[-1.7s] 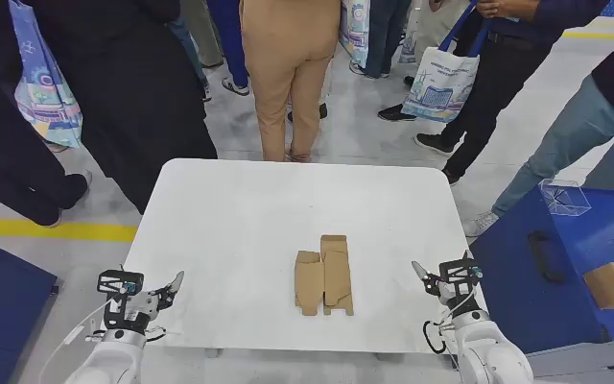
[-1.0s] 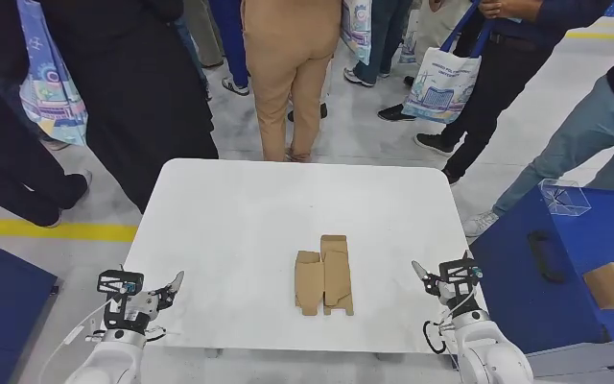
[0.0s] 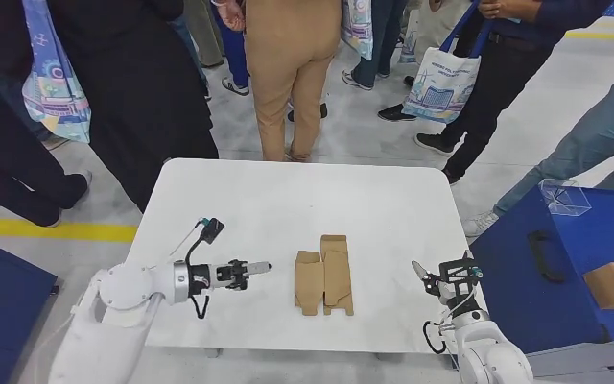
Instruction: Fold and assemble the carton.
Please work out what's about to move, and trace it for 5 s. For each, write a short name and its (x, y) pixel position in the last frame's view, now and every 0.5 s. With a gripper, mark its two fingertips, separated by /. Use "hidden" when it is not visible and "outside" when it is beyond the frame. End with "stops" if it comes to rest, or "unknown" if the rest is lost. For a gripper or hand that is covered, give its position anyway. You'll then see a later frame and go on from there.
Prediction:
brown cardboard carton: (324, 276) (324, 276) (325, 276) (327, 276) (328, 250) (327, 252) (325, 247) (332, 258) (335, 258) (332, 242) (330, 225)
robot's left gripper: (250, 276)/(270, 265) (280, 278)/(301, 270) (289, 280)/(304, 276) (304, 283)/(314, 279) (306, 252)/(306, 252) (303, 256)/(303, 256) (298, 255)/(298, 255) (304, 265)/(304, 265) (309, 270)/(309, 270) (267, 259)/(257, 240) (267, 260)/(256, 240)
robot's right gripper: (410, 264)/(466, 253) (410, 264)/(466, 253) (410, 264)/(466, 253) (410, 264)/(466, 253) (410, 264)/(466, 253) (409, 264)/(466, 253) (400, 253)/(402, 269) (365, 252)/(360, 269) (359, 259)/(358, 260) (369, 256)/(369, 256) (383, 208)/(382, 208)

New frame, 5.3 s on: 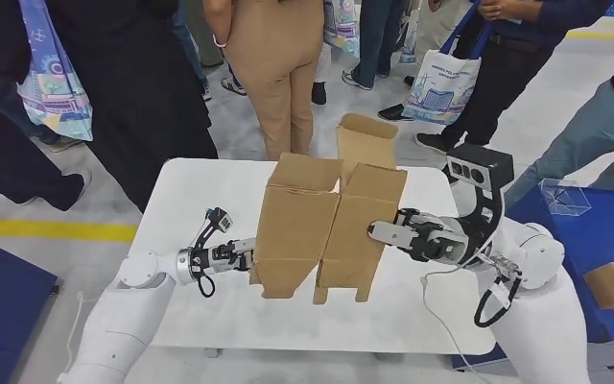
brown cardboard carton: (328, 215) (368, 189) (376, 164) (381, 213) (362, 230) (356, 234) (372, 205) (363, 211) (350, 223) (342, 247) (349, 267)
robot's right gripper: (367, 229)/(366, 228) (385, 201)/(384, 202) (374, 192)/(374, 193) (403, 214)/(402, 215) (397, 243)/(396, 242) (389, 262)/(388, 261) (366, 222)/(366, 221) (373, 230)/(373, 228) (379, 217)/(380, 216) (369, 256)/(369, 256) (387, 262)/(388, 260)

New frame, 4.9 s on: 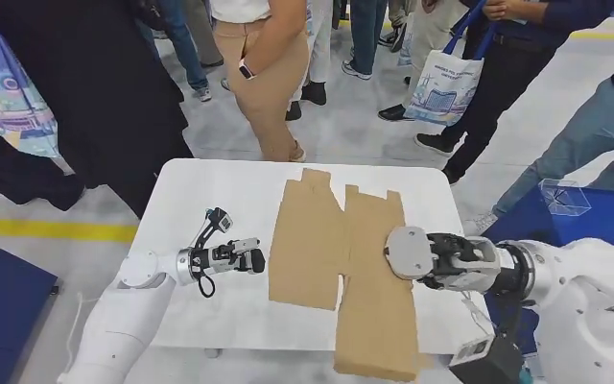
brown cardboard carton: (345, 269) (366, 262) (319, 260) (396, 214) (457, 178) (435, 198) (366, 249) (318, 287) (310, 287) (308, 288) (315, 290)
robot's left gripper: (267, 260)/(256, 240) (267, 260)/(256, 240) (267, 260)/(256, 240) (267, 260)/(256, 240) (267, 260)/(256, 240) (263, 251)/(250, 228) (270, 273)/(260, 243) (300, 284)/(294, 277) (287, 275)/(287, 275) (289, 287)/(289, 287) (293, 292)/(293, 292)
robot's right gripper: (380, 256)/(380, 255) (369, 279)/(368, 277) (359, 272)/(358, 271) (382, 251)/(381, 251) (438, 212)/(437, 213) (377, 288)/(376, 288) (354, 284)/(354, 284) (343, 286)/(343, 286) (346, 281)/(340, 285) (384, 246)/(348, 279) (355, 253)/(348, 262)

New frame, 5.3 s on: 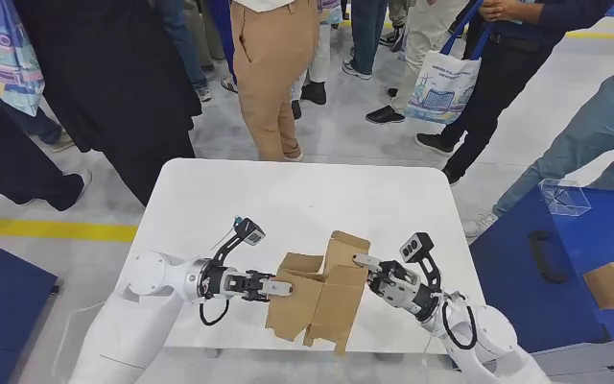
brown cardboard carton: (319, 292) (352, 251) (351, 259) (354, 260) (357, 262) (357, 263) (362, 256) (370, 245) (371, 244) (372, 242) (371, 250)
robot's left gripper: (298, 291)/(291, 289) (273, 237)/(263, 276) (318, 270)/(323, 345) (340, 294)/(340, 375) (342, 284)/(344, 359) (343, 284)/(346, 361) (330, 272)/(335, 348) (318, 265)/(323, 343) (318, 265)/(323, 343) (308, 248)/(318, 326) (289, 224)/(324, 299)
robot's right gripper: (352, 256)/(352, 256) (385, 228)/(384, 228) (376, 232)/(376, 232) (358, 242)/(357, 243) (356, 245)/(356, 245) (357, 244)/(356, 244) (388, 220)/(387, 220) (392, 218)/(392, 218) (392, 218)/(392, 218) (397, 213)/(396, 213) (376, 230)/(375, 230)

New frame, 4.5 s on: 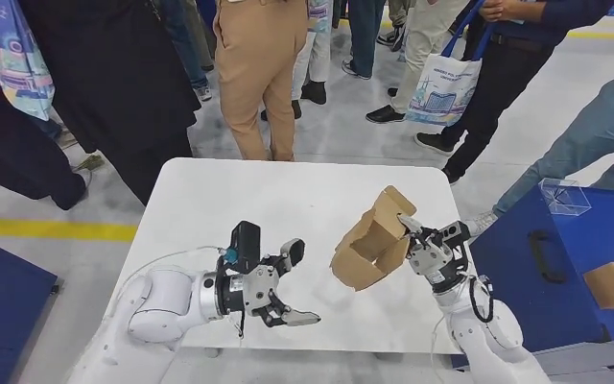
brown cardboard carton: (372, 242) (371, 250) (371, 258) (370, 263) (369, 264) (366, 262) (336, 248) (338, 244) (347, 250) (359, 271) (362, 290)
robot's left gripper: (308, 248)/(318, 326) (289, 224)/(324, 299) (303, 230)/(338, 298) (318, 224)/(352, 290) (344, 248)/(346, 252) (344, 249)/(344, 249) (316, 221)/(317, 222) (314, 211)/(313, 211) (323, 222)/(323, 221) (333, 261)/(333, 260) (337, 273)/(337, 273)
robot's right gripper: (397, 213)/(396, 213) (376, 230)/(375, 230) (370, 238)/(370, 239) (369, 245)/(369, 245) (368, 244)/(367, 245) (386, 228)/(355, 266) (451, 205)/(402, 254) (496, 214)/(420, 254) (521, 216)/(434, 247) (478, 239)/(411, 269) (409, 261)/(378, 291)

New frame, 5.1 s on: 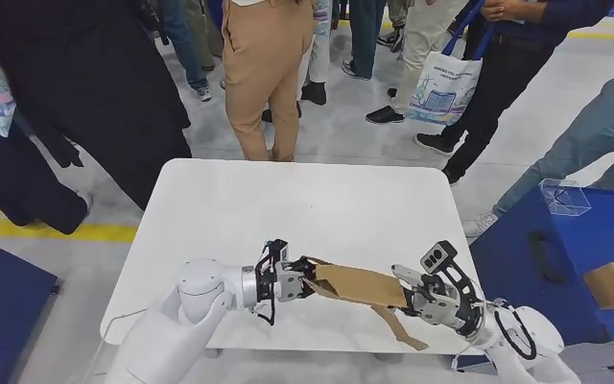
brown cardboard carton: (363, 293) (365, 289) (366, 280) (380, 265) (392, 260) (398, 264) (401, 267) (396, 269) (394, 268) (413, 253) (423, 250)
robot's left gripper: (337, 275)/(337, 274) (337, 285)/(337, 284) (326, 289)/(331, 255) (320, 298)/(327, 246) (316, 243)/(314, 230) (364, 261)/(400, 250) (360, 256)/(391, 242) (373, 257)/(404, 249) (374, 258)/(408, 254) (344, 247)/(369, 237) (343, 261)/(376, 249)
robot's right gripper: (395, 265)/(373, 290) (372, 277)/(369, 281) (378, 263)/(377, 263) (388, 253)/(387, 253) (400, 257)/(400, 257) (405, 259)/(405, 259) (411, 250)/(411, 251) (402, 259)/(402, 259) (396, 259)/(396, 259) (422, 235)/(422, 235) (443, 234)/(442, 234)

